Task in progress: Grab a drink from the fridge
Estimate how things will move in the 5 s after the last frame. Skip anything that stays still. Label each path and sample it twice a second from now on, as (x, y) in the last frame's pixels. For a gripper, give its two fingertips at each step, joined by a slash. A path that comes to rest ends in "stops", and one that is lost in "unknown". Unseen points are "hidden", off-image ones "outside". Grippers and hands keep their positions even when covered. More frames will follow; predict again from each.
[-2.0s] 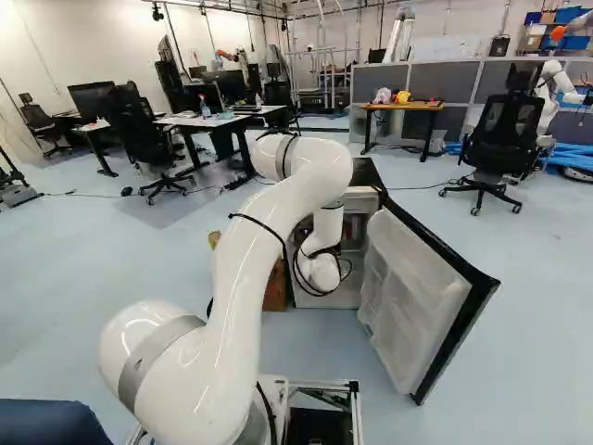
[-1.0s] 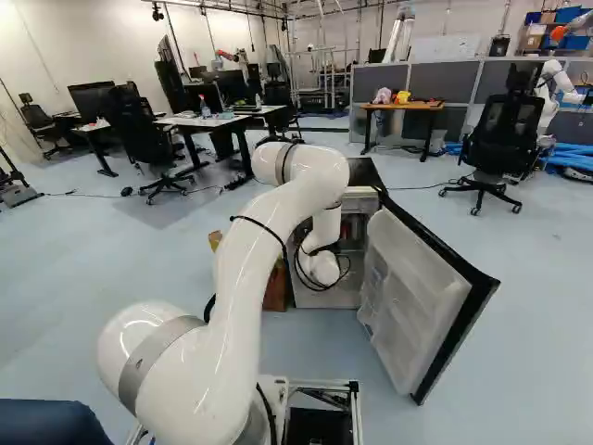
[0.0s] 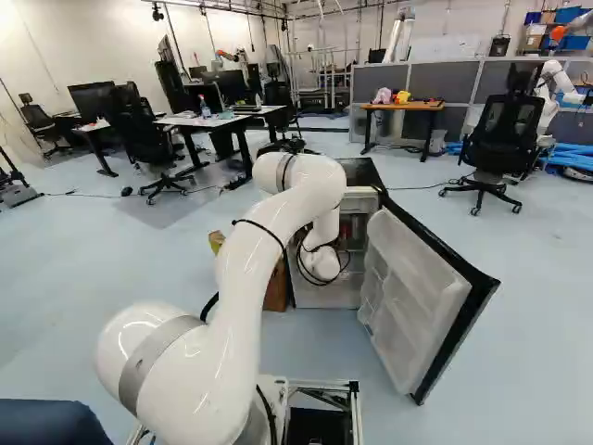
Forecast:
red soda can: hidden hidden hidden hidden hidden hidden (330, 234) (328, 233) (324, 233) (322, 230) (321, 223)
robot gripper: (312, 234)/(345, 234) (314, 233)/(345, 233) (317, 233)/(343, 233) (325, 233)/(338, 233) (326, 232)/(338, 233) (325, 232)/(338, 233) (323, 233)/(337, 235) (320, 232)/(335, 234) (317, 231)/(332, 234) (314, 228)/(330, 231) (313, 222)/(329, 224)

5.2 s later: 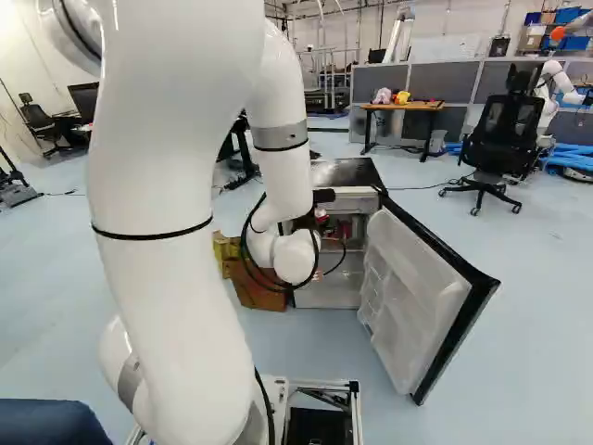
red soda can: (321, 220) (320, 212) (320, 203) (321, 198) (323, 193) (325, 191) (326, 186) (324, 180) (321, 174) (317, 170) (314, 167)
robot gripper: (312, 219)/(329, 222) (311, 211)/(329, 214) (311, 202)/(329, 205) (313, 196)/(330, 199) (315, 191)/(332, 194) (317, 187)/(333, 190) (317, 181)/(334, 184) (315, 175)/(332, 177) (313, 168)/(329, 171) (309, 164)/(326, 167) (307, 161)/(322, 163)

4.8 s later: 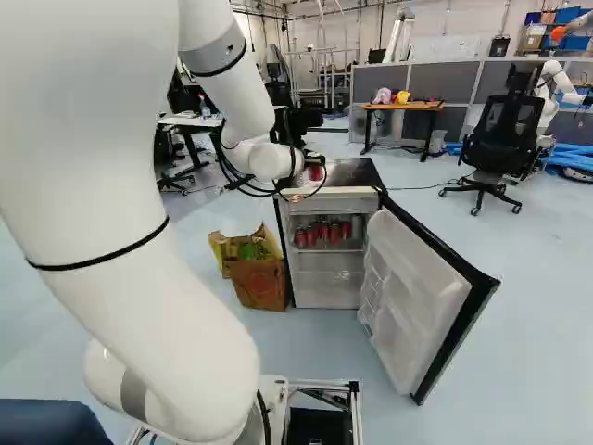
red soda can: (315, 168) (313, 166) (311, 164) (309, 162) (305, 162) (304, 163) stops
robot gripper: (308, 162)/(323, 164) (306, 160)/(321, 161) (304, 157)/(319, 159) (301, 156)/(317, 158) (298, 156)/(314, 158) (296, 157)/(312, 158) (296, 158)/(311, 160) (295, 160)/(312, 162) (290, 159)/(317, 161) (285, 159)/(320, 161) (285, 159)/(323, 165)

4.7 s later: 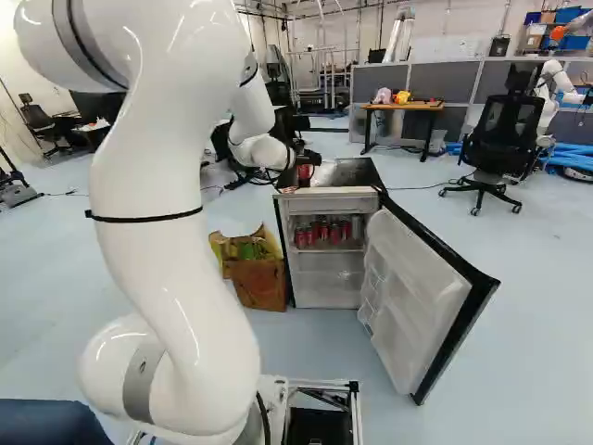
robot gripper: (284, 159)/(321, 162) (287, 160)/(325, 166) (296, 158)/(337, 165) (307, 154)/(350, 162) (320, 152)/(364, 160) (334, 153)/(380, 163) (347, 159)/(395, 170) (360, 169)/(409, 180) (373, 176)/(423, 189) (386, 182)/(436, 197) (398, 188)/(447, 209)

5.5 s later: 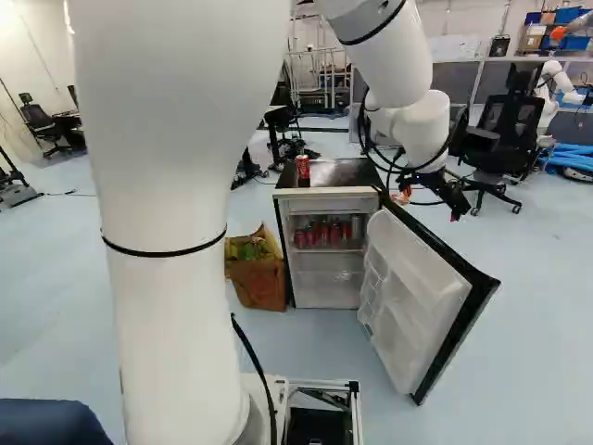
black fridge door with white lining: (419, 297) (419, 297) (419, 297) (419, 297) (419, 297) (419, 297) (419, 297) (419, 297) (417, 297) (408, 299) (393, 300)
robot gripper: (406, 193)/(451, 221) (411, 196)/(454, 229) (418, 197)/(456, 235) (430, 200)/(463, 239) (441, 209)/(473, 248) (441, 217)/(473, 256) (439, 220)/(470, 258) (433, 223)/(465, 261) (426, 226)/(459, 265) (418, 230)/(449, 270) (409, 234)/(437, 277)

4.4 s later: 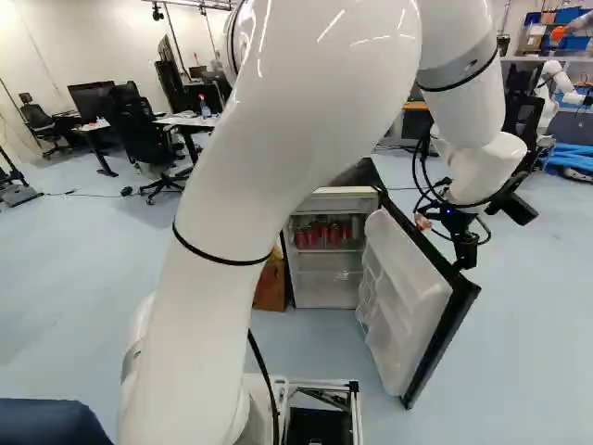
black fridge door with white lining: (410, 299) (396, 300) (379, 300) (363, 297) (354, 294) (344, 290) (337, 286) (333, 279) (331, 272) (330, 267) (329, 264)
robot gripper: (420, 229)/(451, 269) (411, 233)/(440, 275) (400, 237)/(427, 280) (385, 239)/(413, 282) (371, 239)/(399, 281) (356, 240)/(385, 280) (341, 239)/(370, 278) (326, 238)/(355, 272) (312, 235)/(342, 266) (301, 231)/(332, 259) (293, 229)/(326, 252)

